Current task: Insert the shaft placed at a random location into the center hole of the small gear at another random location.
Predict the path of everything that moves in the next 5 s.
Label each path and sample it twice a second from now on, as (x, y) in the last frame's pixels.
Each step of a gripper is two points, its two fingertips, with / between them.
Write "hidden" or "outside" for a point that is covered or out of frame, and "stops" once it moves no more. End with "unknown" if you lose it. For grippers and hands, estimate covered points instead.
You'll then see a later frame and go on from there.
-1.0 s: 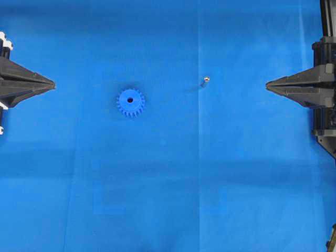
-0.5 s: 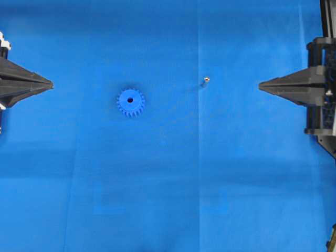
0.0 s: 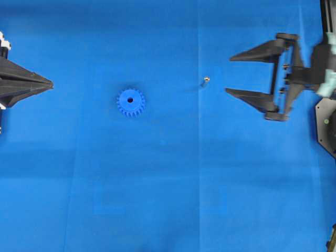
small metal shaft: (205, 81) (205, 81) (205, 81) (205, 79) (201, 73) (185, 75) (163, 81) (140, 87) (124, 92) (126, 93) (127, 92)
robot's right gripper: (228, 90)/(233, 55) (202, 87)/(212, 62) (204, 81)/(209, 70) (204, 77)/(205, 74) (205, 71)/(206, 68) (177, 73)/(178, 70) (134, 79)/(135, 76) (119, 87)/(120, 83) (121, 93)/(122, 90) (122, 88)/(123, 85) (123, 91)/(124, 88)

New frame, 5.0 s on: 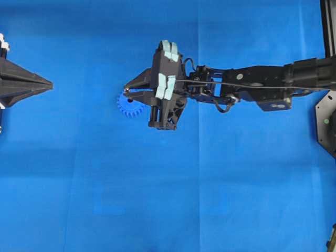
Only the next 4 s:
small metal shaft: (127, 92) (127, 96) (128, 98) stops
robot's right gripper: (123, 90)/(124, 87) (123, 96)/(124, 93) (123, 97)/(124, 94) (124, 98)/(125, 95) (122, 110)/(130, 82) (124, 102)/(131, 71) (144, 98)/(151, 65) (179, 97)/(184, 63) (190, 96)/(195, 62)

